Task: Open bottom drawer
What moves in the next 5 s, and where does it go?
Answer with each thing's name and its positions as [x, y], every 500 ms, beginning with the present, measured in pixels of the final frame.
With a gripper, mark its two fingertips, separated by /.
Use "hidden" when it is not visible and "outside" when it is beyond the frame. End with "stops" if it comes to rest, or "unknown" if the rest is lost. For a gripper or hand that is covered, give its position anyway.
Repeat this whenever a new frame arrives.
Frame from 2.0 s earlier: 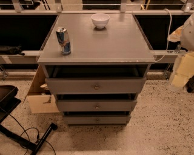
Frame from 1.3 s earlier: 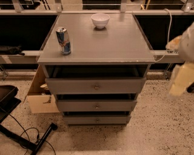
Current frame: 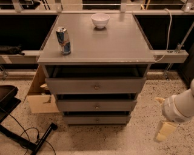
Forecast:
robot gripper with yellow fingers: [155, 99]/[157, 140] [155, 101]/[157, 142] [152, 104]/[154, 144] [143, 117]/[144, 152] [134, 122]/[135, 154] [132, 122]/[133, 152] [126, 121]/[127, 150] [121, 120]/[122, 146] [116, 118]/[118, 142] [114, 116]/[116, 139] [112, 114]/[114, 135]

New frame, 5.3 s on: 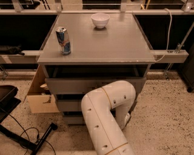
robot gripper with yellow fingers: [111, 112]/[112, 133] [114, 113]/[115, 134] [117, 114]/[118, 136] [117, 115]/[118, 137] [117, 116]/[118, 138] [114, 114]/[115, 136] [112, 114]/[113, 134] [111, 114]/[112, 131] [111, 114]/[112, 129] [112, 116]/[113, 130] [112, 116]/[113, 130]

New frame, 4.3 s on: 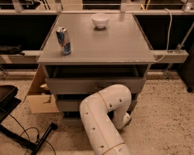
robot gripper with yellow fingers: [112, 116]/[113, 130] [112, 116]/[113, 130] [112, 117]/[113, 130] [113, 118]/[114, 132] [113, 119]/[114, 132] [114, 119]/[115, 133] [116, 120]/[117, 135] [119, 120]/[120, 138] [125, 121]/[126, 143] [138, 128]/[139, 152] [136, 129]/[137, 152]

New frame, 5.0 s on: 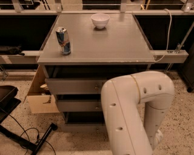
grey drawer with round knob: [97, 122] [97, 122] [97, 122] [97, 122] [97, 122] [97, 123] [97, 125] [97, 126] [97, 127] stops
robot gripper with yellow fingers: [136, 129]/[137, 152] [124, 123]/[124, 145] [118, 120]/[119, 140] [115, 118]/[116, 137] [112, 120]/[113, 136] [111, 122]/[113, 137] [111, 125]/[112, 137] [111, 127]/[112, 138] [111, 128]/[113, 139] [112, 130]/[113, 139] [113, 130]/[114, 140]

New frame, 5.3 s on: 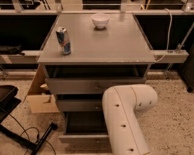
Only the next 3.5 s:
robot gripper with yellow fingers: [113, 131]/[115, 140] [113, 131]/[115, 140] [114, 131]/[115, 140] [114, 131]/[115, 140] [114, 131]/[115, 140] [114, 131]/[115, 140] [115, 130]/[116, 140] [116, 130]/[117, 149]

